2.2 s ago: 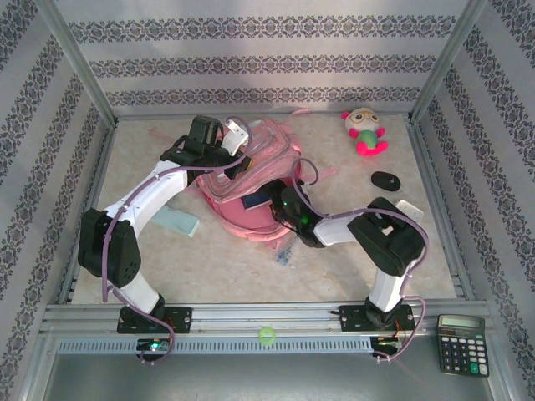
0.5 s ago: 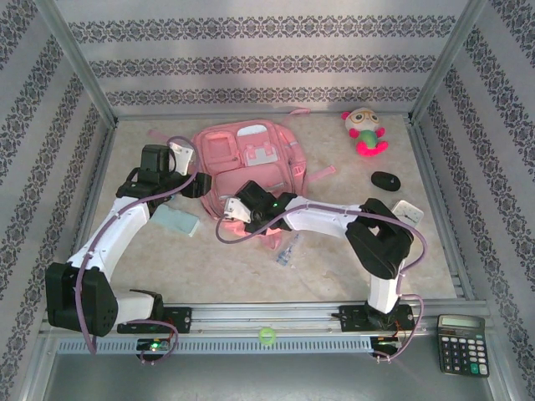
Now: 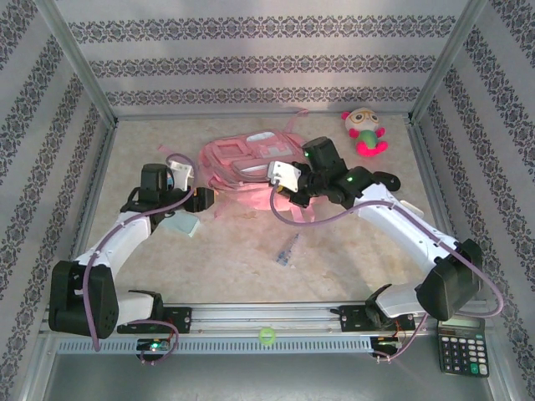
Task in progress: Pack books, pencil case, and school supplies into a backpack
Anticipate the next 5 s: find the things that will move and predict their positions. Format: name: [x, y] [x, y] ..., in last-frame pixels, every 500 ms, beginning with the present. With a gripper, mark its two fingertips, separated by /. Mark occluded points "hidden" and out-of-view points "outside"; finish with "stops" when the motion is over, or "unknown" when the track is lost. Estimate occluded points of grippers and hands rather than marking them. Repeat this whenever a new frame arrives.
pink backpack: [257, 170] [259, 170] [263, 165] [266, 164] [267, 164] [263, 166] [260, 167] [263, 171] [272, 174] [278, 177] [278, 179]
left gripper: [218, 195]/[217, 192] [224, 199]/[223, 195] [230, 197]/[229, 193] [233, 196]/[232, 192] [238, 198]/[236, 192] [252, 206]/[247, 193] [266, 215]/[259, 193] [259, 216]/[256, 186] [257, 214]/[254, 177] [259, 211]/[255, 180] [261, 208]/[260, 195]
right gripper: [279, 191]/[278, 187] [283, 186]/[282, 182] [290, 171]/[289, 167] [293, 167]/[292, 163] [293, 168]/[292, 164] [288, 177]/[287, 173] [283, 185]/[282, 181] [286, 197]/[285, 193] [289, 203]/[288, 199] [292, 203]/[291, 199] [295, 201]/[295, 196]

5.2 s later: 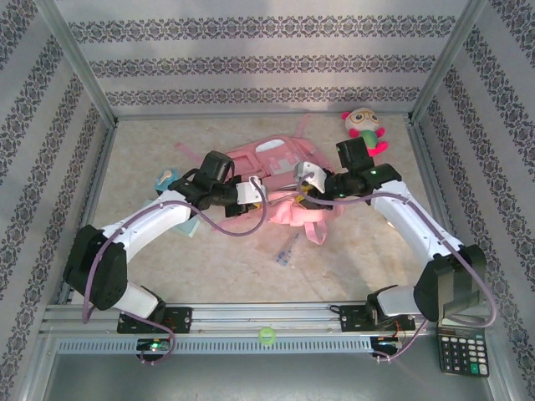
pink backpack: [278, 180] [278, 178] [277, 177] [277, 177] [277, 178] [278, 179] [277, 180] [276, 180] [274, 181] [271, 182] [262, 187]
left gripper: [262, 206]/[262, 201] [265, 203]/[263, 199] [267, 201]/[265, 198] [268, 200]/[265, 197] [268, 198]/[265, 195] [270, 200]/[267, 196] [273, 202]/[270, 199] [273, 202]/[271, 198] [273, 202]/[270, 199] [264, 207]/[262, 203] [265, 226]/[263, 221]
right gripper: [297, 200]/[297, 195] [290, 206]/[294, 195] [274, 208]/[274, 203] [269, 202]/[269, 197] [266, 201]/[266, 196] [267, 202]/[267, 197] [272, 202]/[272, 197] [275, 200]/[275, 195] [280, 202]/[280, 197] [291, 206]/[291, 202] [282, 222]/[281, 218]

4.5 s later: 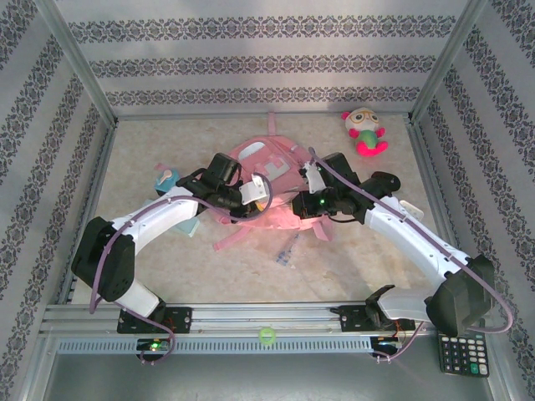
pink backpack: [271, 182] [262, 187] [261, 189] [259, 190] [257, 191] [257, 190] [257, 190] [257, 190] [257, 189] [255, 188] [249, 189]
left gripper: [264, 207]/[262, 203] [265, 226]/[263, 221] [267, 229]/[265, 225] [269, 232]/[267, 228] [269, 235]/[267, 231] [266, 238]/[264, 233] [274, 236]/[272, 231] [277, 232]/[275, 227] [276, 229]/[275, 225] [268, 228]/[266, 224] [255, 227]/[253, 223]
right gripper: [291, 206]/[291, 202] [282, 222]/[281, 218] [282, 226]/[281, 222] [283, 231]/[282, 226] [284, 234]/[283, 230] [285, 236]/[284, 232] [284, 234]/[283, 230] [284, 234]/[283, 229] [290, 229]/[289, 225] [296, 223]/[295, 219] [274, 223]/[273, 219]

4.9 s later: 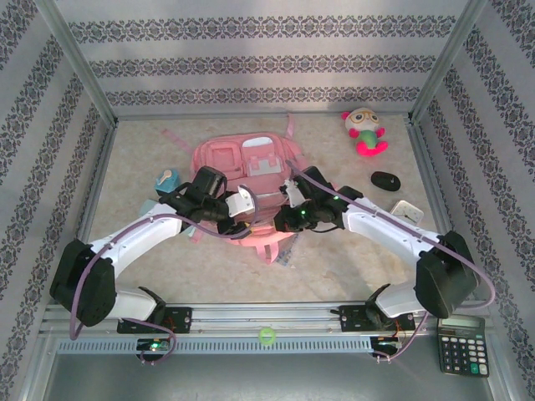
light blue pencil case: [169, 218] [169, 218] [169, 218] [166, 217] [163, 217] [162, 216] stops
left gripper: [252, 227]/[251, 223] [264, 226]/[262, 221] [257, 227]/[255, 223] [265, 228]/[263, 223] [273, 228]/[272, 224] [274, 230]/[272, 225] [275, 232]/[273, 227] [273, 230]/[270, 225] [255, 225]/[253, 214] [248, 232]/[252, 198] [247, 224]/[248, 217]
right gripper: [274, 224]/[273, 220] [273, 219]/[273, 215] [305, 209]/[304, 205] [300, 210]/[299, 205] [295, 210]/[294, 206] [298, 202]/[297, 198] [299, 198]/[299, 194] [293, 209]/[293, 205] [280, 221]/[279, 217] stops

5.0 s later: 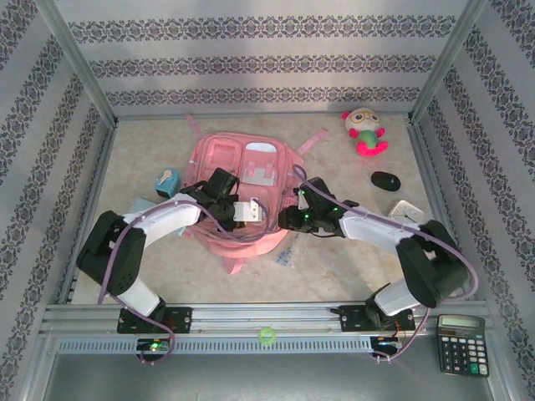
pink backpack: [242, 193] [245, 199] [247, 204] [247, 206] [247, 206] [247, 205] [247, 205] [249, 200] [251, 194] [250, 193] [241, 191]
left gripper: [247, 224]/[248, 217] [247, 221]/[246, 216] [246, 219]/[244, 214] [246, 218]/[244, 214] [246, 217]/[244, 212] [246, 215]/[244, 211] [246, 215]/[244, 211] [246, 210]/[244, 206] [246, 203]/[243, 199] stops
right gripper: [278, 223]/[278, 219] [286, 212]/[286, 201] [293, 200]/[294, 182] [290, 201]/[291, 183] [290, 200]/[291, 184] [289, 199]/[292, 185] [290, 197]/[290, 190] [292, 196]/[290, 192] [294, 196]/[292, 191] [293, 200]/[290, 196] [294, 204]/[292, 199]

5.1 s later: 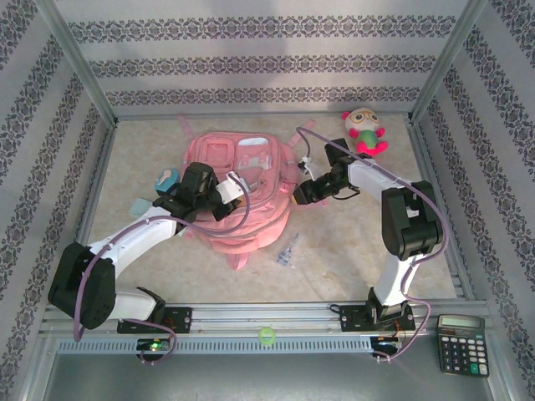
pink backpack: [239, 191] [242, 197] [243, 201] [244, 202] [244, 201] [245, 197] [245, 194] [247, 193] [253, 197] stops
clear ruler with blue print: [288, 250] [289, 250] [290, 251] [290, 251] [290, 251] [290, 251] [290, 251] [290, 251] [298, 253] [305, 256] [305, 256]
left gripper: [242, 203]/[240, 199] [243, 210]/[241, 206] [244, 214]/[242, 210] [245, 215]/[244, 211] [246, 212]/[244, 208] [246, 206]/[244, 202] [248, 201]/[246, 197] [263, 201]/[261, 197] [270, 206]/[267, 201] [273, 209]/[271, 205] [269, 208]/[266, 204]
right gripper: [294, 202]/[292, 198] [290, 203]/[291, 189] [288, 201]/[290, 184] [288, 199]/[290, 187] [288, 200]/[288, 191] [286, 202]/[285, 196] [283, 206]/[280, 201] [276, 214]/[274, 209] [289, 210]/[283, 200] [298, 208]/[288, 194] [292, 205]/[283, 193]

